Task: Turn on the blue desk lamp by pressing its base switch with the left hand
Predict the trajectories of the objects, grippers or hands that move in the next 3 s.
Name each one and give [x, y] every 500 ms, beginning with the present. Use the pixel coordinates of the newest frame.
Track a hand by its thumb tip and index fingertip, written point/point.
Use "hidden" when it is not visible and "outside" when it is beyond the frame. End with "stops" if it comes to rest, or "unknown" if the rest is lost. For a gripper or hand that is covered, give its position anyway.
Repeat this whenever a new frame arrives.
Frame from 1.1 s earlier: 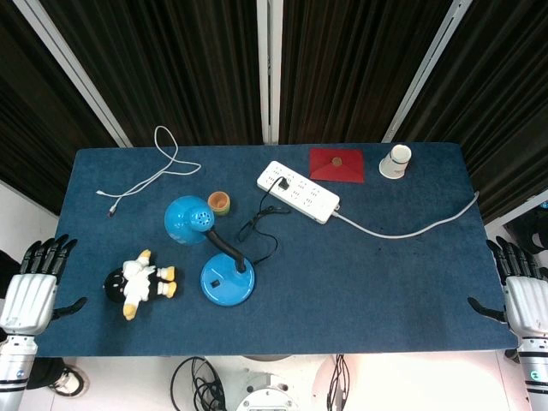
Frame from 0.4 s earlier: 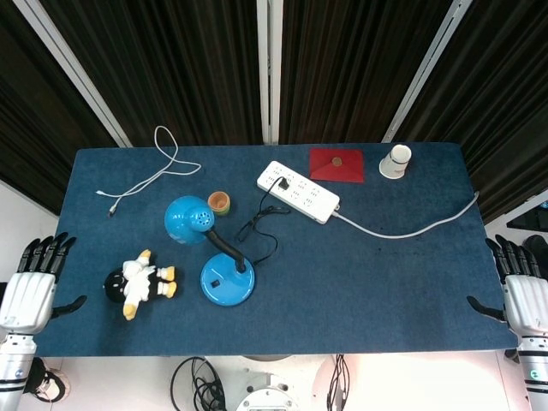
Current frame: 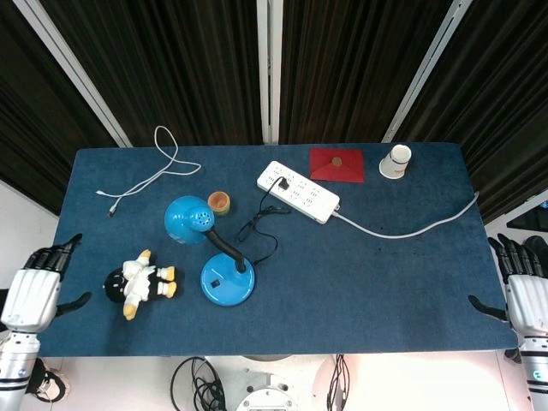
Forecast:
left robot hand: [90, 294]/[81, 235] [132, 305]/[143, 261] [169, 311]/[185, 276] [184, 314]/[205, 281] [189, 314]/[216, 284] [189, 313]/[214, 282] [186, 304]/[205, 271]

